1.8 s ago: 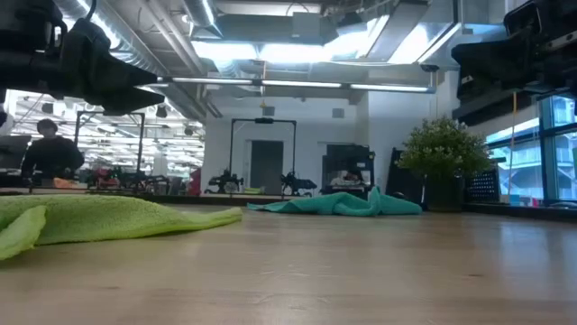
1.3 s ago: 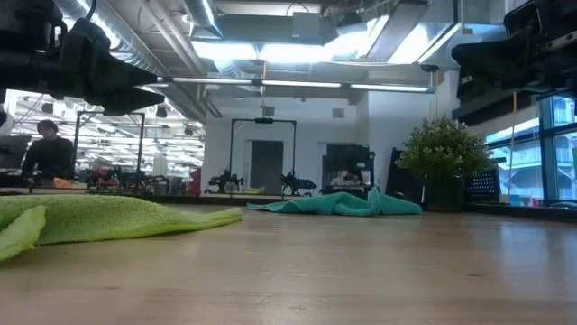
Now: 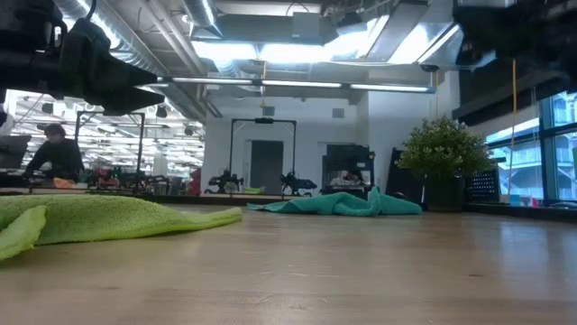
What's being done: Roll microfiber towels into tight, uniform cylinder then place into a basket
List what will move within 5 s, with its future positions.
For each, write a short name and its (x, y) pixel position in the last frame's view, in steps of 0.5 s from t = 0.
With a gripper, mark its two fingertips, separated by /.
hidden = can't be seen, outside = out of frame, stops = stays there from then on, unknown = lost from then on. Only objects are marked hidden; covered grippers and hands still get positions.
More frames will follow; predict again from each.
lime green microfiber towel: (83, 222) (83, 222) (83, 222) (83, 222) (83, 222) (83, 222) (83, 222) (108, 224) (139, 221) (177, 215) (239, 200)
robot's left gripper: (163, 97)/(155, 79) (163, 97)/(155, 79) (163, 97)/(155, 79) (163, 97)/(155, 79) (164, 94)/(155, 82) (164, 93)/(154, 78) (164, 92)/(153, 78) (164, 91)/(153, 78) (164, 91)/(153, 78) (163, 82)/(154, 71) (161, 78)/(159, 70)
robot's right gripper: (453, 8)/(452, 8) (399, 62)/(399, 62) (397, 107)/(397, 107) (340, 113)/(340, 113) (285, 131)/(285, 131) (236, 164)/(235, 163) (230, 211)/(229, 208) (250, 222)/(250, 221) (266, 215)/(267, 214) (260, 158)/(261, 158) (269, 105)/(270, 105)

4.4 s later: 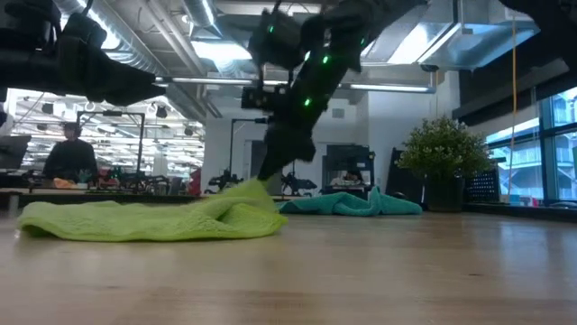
lime green microfiber towel: (164, 218) (226, 203) (240, 207) (235, 213) (227, 222) stops
robot's left gripper: (164, 88)/(154, 77) (158, 71)/(155, 62) (166, 106)/(168, 102) (167, 108)/(169, 104) (172, 87)/(174, 81) (179, 93)/(169, 90) (179, 100)/(169, 88) (182, 98)/(173, 86) (180, 100)/(174, 85) (179, 116)/(179, 110) (174, 147)/(184, 148)
robot's right gripper: (262, 176)/(262, 175) (267, 103)/(267, 103) (277, 125)/(277, 124) (278, 131)/(278, 130) (281, 118)/(282, 118) (296, 56)/(295, 59) (297, 48)/(295, 52) (296, 47)/(294, 51) (296, 47)/(294, 51) (291, 43)/(289, 48) (289, 42)/(288, 47)

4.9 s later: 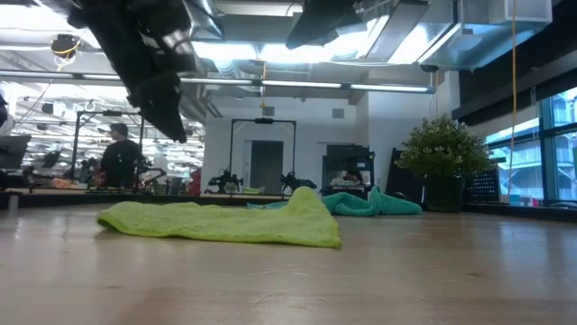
lime green microfiber towel: (227, 222) (227, 222) (227, 222) (227, 222) (227, 222) (224, 221) (217, 219) (214, 216) stops
robot's left gripper: (177, 140)/(184, 142) (171, 154)/(181, 154) (175, 153)/(185, 153) (171, 177)/(180, 179) (184, 199)/(192, 201) (186, 206)/(190, 208) (182, 195)/(182, 195) (181, 181)/(181, 181) stops
robot's right gripper: (290, 43)/(288, 47) (289, 42)/(288, 47) (288, 41)/(287, 46) (286, 39)/(285, 44) (286, 39)/(285, 44) (290, 43)/(288, 48) (302, 85)/(303, 89) (303, 147)/(305, 148) (302, 173)/(303, 173) (299, 187)/(300, 187) (301, 193)/(301, 194)

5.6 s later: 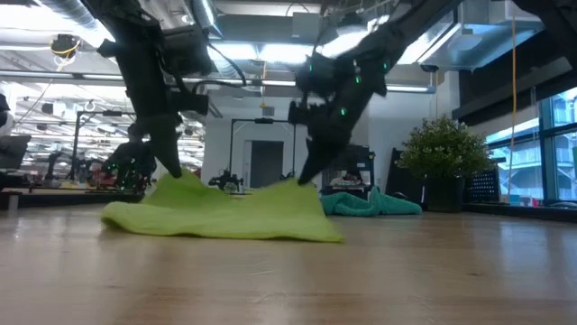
lime green microfiber towel: (225, 210) (244, 162) (244, 134) (244, 133) (244, 135) (244, 133) (239, 149) (225, 169) (216, 183) (220, 192) (228, 200)
robot's left gripper: (178, 173)/(178, 173) (197, 91)/(197, 91) (195, 58)/(195, 58) (193, 63)/(193, 63) (194, 68)/(194, 68) (191, 67)/(191, 67) (171, 95)/(171, 95) (141, 138)/(141, 138) (82, 147)/(82, 147) (139, 153)/(139, 153) (154, 177)/(154, 177)
robot's right gripper: (301, 181)/(301, 181) (289, 101)/(289, 101) (291, 62)/(291, 62) (287, 63)/(287, 63) (287, 63)/(287, 63) (282, 52)/(282, 52) (294, 84)/(294, 84) (308, 144)/(308, 144) (324, 154)/(324, 154) (311, 169)/(311, 169) (318, 189)/(318, 189)

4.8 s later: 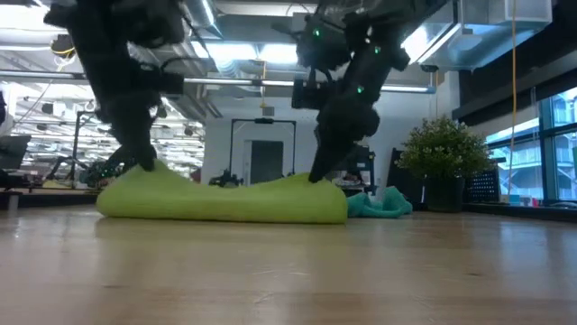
lime green microfiber towel: (222, 199) (236, 201) (236, 203) (237, 207) (239, 209) (235, 210) (218, 211) (204, 211) (188, 213) (162, 216) (162, 216)
teal microfiber towel: (335, 205) (335, 205) (335, 205) (335, 205) (335, 205) (332, 205) (323, 204) (316, 204) stops
robot's left gripper: (150, 170)/(150, 170) (170, 185)/(170, 185) (172, 189)/(172, 189) (172, 188)/(175, 191) (169, 206)/(170, 209) (142, 221)/(141, 222) (113, 227)/(108, 227) (115, 227)/(111, 228) (81, 232)/(75, 231) (112, 173)/(107, 169) (160, 192)/(159, 193)
robot's right gripper: (313, 181)/(313, 181) (321, 196)/(321, 196) (321, 195)/(321, 195) (316, 194)/(318, 190) (307, 182)/(305, 185) (322, 203)/(319, 204) (315, 198)/(314, 193) (320, 209)/(324, 205) (327, 203)/(334, 199) (307, 185)/(313, 182) (295, 198)/(298, 197)

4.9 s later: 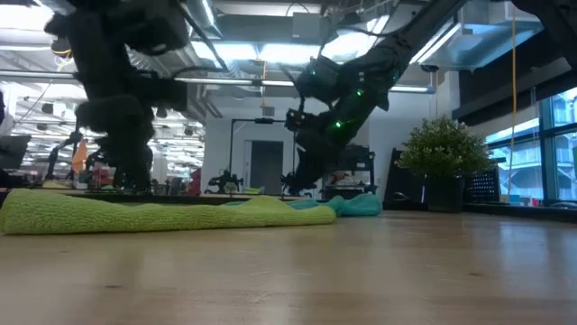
lime green microfiber towel: (162, 216) (162, 216) (142, 220) (134, 220) (131, 220) (123, 221) (119, 223) (133, 227) (140, 229) (137, 229) (134, 226)
robot's left gripper: (150, 188)/(148, 189) (148, 225)/(144, 228) (109, 228)/(105, 230) (127, 189)/(122, 190) (82, 213)/(77, 216) (56, 221)/(50, 223) (53, 222)/(46, 222) (90, 199)/(81, 197) (56, 177)/(37, 174) (35, 170)/(11, 167) (38, 168)/(15, 165)
robot's right gripper: (291, 191)/(295, 191) (301, 210)/(305, 209) (310, 208)/(316, 205) (312, 191)/(316, 188) (290, 182)/(285, 184) (276, 219)/(271, 217) (266, 210)/(265, 208) (259, 201)/(257, 196) (220, 156)/(206, 148) (161, 231)/(148, 209) (148, 264)/(148, 248)

